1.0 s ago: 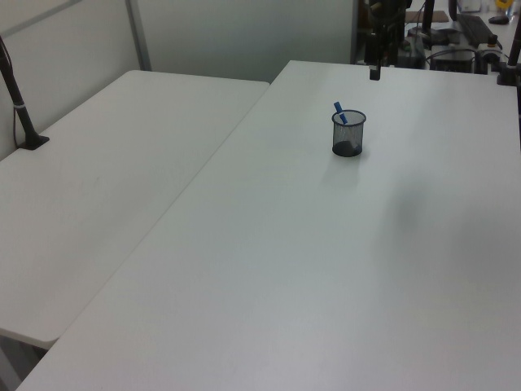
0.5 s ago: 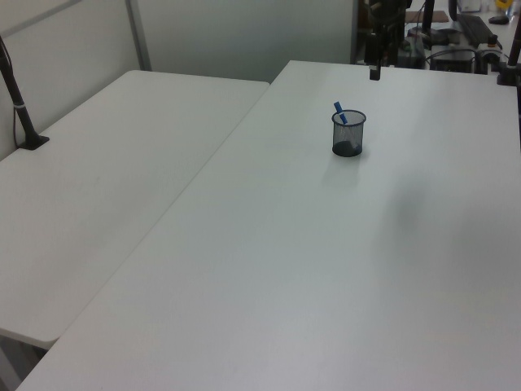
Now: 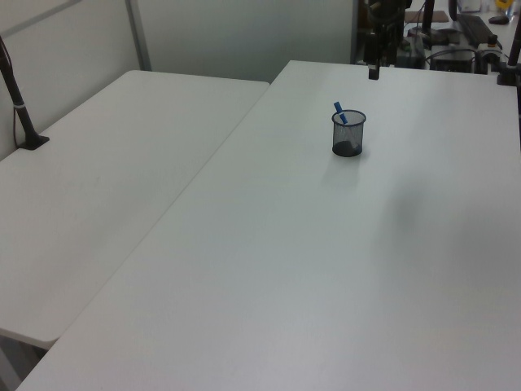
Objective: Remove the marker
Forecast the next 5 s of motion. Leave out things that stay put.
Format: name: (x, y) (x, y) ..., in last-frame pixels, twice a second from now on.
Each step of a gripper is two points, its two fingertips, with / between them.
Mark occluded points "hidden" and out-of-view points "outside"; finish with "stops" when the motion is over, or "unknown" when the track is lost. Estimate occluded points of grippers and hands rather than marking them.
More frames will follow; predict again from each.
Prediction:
blue and white marker: (347, 126) (347, 126) (347, 126) (347, 126) (347, 126) (351, 124) (337, 99) (332, 95) (338, 159) (337, 186) (337, 189)
gripper: (390, 65)/(374, 79) (367, 59)/(349, 72) (351, 70)/(333, 81) (350, 86)/(338, 96) (345, 100)/(335, 109) (339, 105)/(335, 108) (327, 79)/(324, 81) (319, 67)/(316, 69) (316, 145)/(313, 148) (314, 168)/(312, 172) (310, 169)/(304, 179)

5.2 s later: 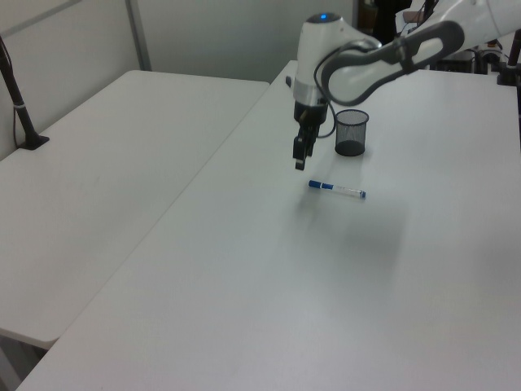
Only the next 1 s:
gripper: (308, 157)/(301, 169) (365, 83)/(354, 99) (390, 66)/(379, 81)

